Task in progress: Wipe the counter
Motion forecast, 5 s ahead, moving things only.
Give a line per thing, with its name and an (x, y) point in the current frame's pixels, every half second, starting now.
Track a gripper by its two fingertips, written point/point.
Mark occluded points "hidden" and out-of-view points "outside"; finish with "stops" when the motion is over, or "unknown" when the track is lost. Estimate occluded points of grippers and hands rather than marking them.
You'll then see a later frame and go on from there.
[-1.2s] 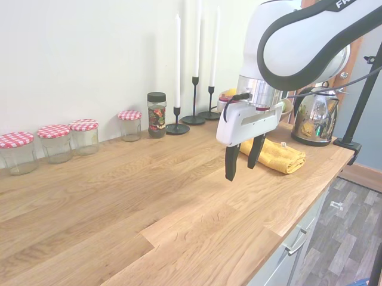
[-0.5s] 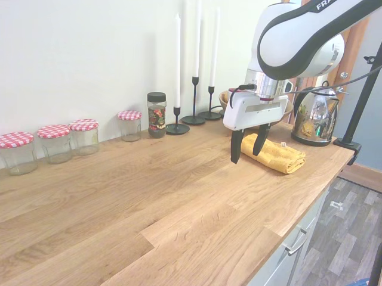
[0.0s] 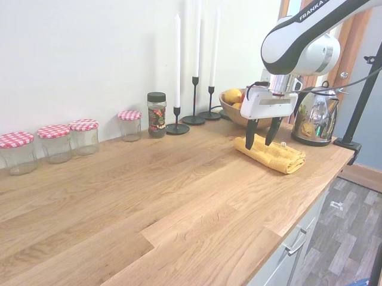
folded yellow towel: (270, 154) (270, 154) (270, 154) (270, 154) (269, 154) (267, 153) (264, 153) (260, 153) (247, 155) (225, 164) (210, 175)
robot gripper: (248, 150)/(267, 145) (262, 143)/(280, 141) (267, 143)/(285, 142) (261, 150)/(279, 148) (259, 153)/(276, 150) (260, 153)/(273, 150) (259, 154)/(268, 150) (256, 154)/(262, 151) (242, 157)/(250, 153) (222, 165)/(229, 159) (206, 176)/(214, 167)

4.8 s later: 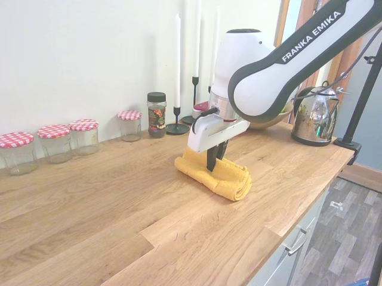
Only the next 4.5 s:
folded yellow towel: (214, 172) (205, 181) (192, 193) (191, 193) (203, 176) (218, 159) (232, 148) (240, 144) (244, 144) (245, 145)
robot gripper: (210, 172)/(218, 163) (201, 182)/(208, 172) (187, 193)/(195, 182) (186, 193)/(194, 182) (199, 177)/(207, 168) (214, 161)/(221, 154) (228, 151)/(236, 146) (237, 147)/(244, 143) (239, 147)/(249, 142) (240, 147)/(252, 142)

